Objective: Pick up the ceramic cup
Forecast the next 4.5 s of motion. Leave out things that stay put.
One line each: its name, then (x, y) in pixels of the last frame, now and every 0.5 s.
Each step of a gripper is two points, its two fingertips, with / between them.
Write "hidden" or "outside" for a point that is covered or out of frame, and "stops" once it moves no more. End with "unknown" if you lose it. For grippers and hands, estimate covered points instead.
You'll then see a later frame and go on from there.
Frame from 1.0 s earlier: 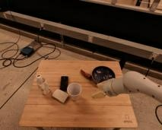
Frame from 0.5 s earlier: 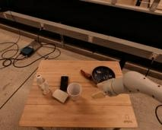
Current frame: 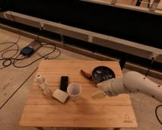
robot's right gripper: (91, 97)/(97, 86) (91, 97)/(97, 86) (91, 97)/(97, 86) (89, 97)/(94, 84) (84, 98)/(86, 84) (78, 101)/(79, 86) (75, 103)/(75, 88) (75, 103)/(73, 89) (75, 101)/(74, 90) (74, 95)/(74, 93)

